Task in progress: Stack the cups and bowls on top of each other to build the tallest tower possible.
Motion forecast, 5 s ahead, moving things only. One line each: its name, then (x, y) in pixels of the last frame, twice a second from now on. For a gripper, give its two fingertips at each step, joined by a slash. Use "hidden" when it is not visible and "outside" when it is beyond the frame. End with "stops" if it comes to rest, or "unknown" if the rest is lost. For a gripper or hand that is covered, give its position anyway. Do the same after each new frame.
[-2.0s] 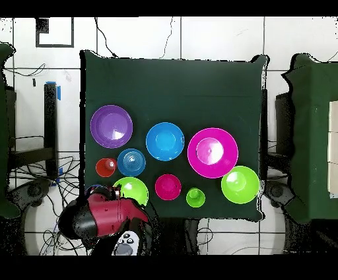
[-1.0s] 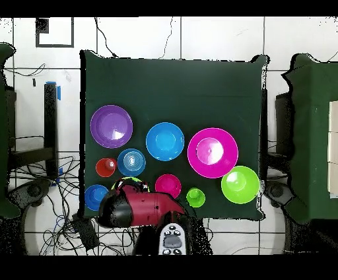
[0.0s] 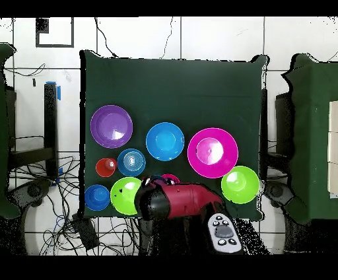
robot gripper: (153, 185)/(168, 185) (161, 180)/(176, 179) (169, 176)/(183, 174) (169, 174)/(183, 171) (168, 172)/(182, 169) (169, 168)/(183, 165) (172, 167)/(186, 164) (169, 172)/(183, 168) (171, 174)/(185, 170) (172, 171)/(186, 166) (166, 161)/(181, 157)

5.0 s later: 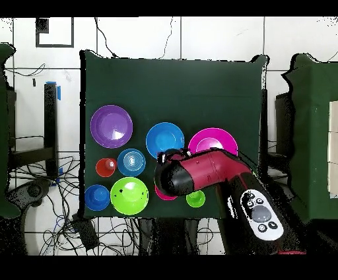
robot gripper: (166, 161)/(181, 157) (161, 158)/(175, 154) (158, 155)/(173, 150) (157, 150)/(172, 144) (149, 143)/(164, 136) (161, 135)/(175, 128) (188, 136)/(201, 128) (187, 143)/(198, 135) (172, 150)/(183, 141) (163, 153)/(175, 145) (164, 155)/(177, 148)

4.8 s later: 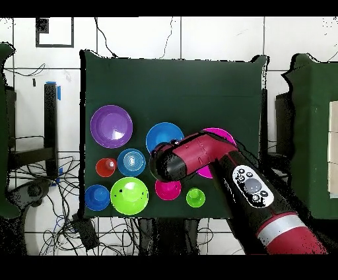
large magenta bowl: (213, 153) (213, 153) (213, 153) (213, 153) (213, 153) (212, 153) (210, 146) (210, 142) (213, 142) (215, 140) (213, 139)
robot gripper: (161, 154)/(173, 147) (170, 155)/(183, 149) (174, 156)/(187, 150) (179, 157)/(192, 151) (181, 159)/(194, 152) (180, 160)/(192, 153) (181, 158)/(192, 151) (183, 157)/(193, 151) (188, 155)/(193, 151) (190, 152)/(194, 150) (189, 151)/(193, 148)

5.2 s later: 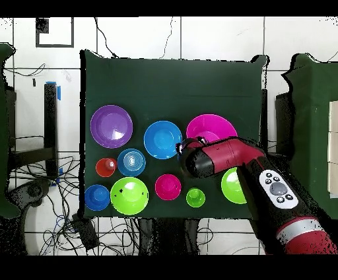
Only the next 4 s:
large magenta bowl: (212, 138) (211, 138) (212, 139) (208, 142) (208, 144) (206, 147) (203, 154) (203, 165) (203, 173)
robot gripper: (188, 150)/(192, 147) (187, 149)/(191, 146) (188, 149)/(191, 147) (186, 151)/(189, 149) (186, 153)/(189, 151) (185, 157)/(188, 154) (185, 166)/(189, 163) (189, 177)/(192, 173) (193, 184)/(196, 181)

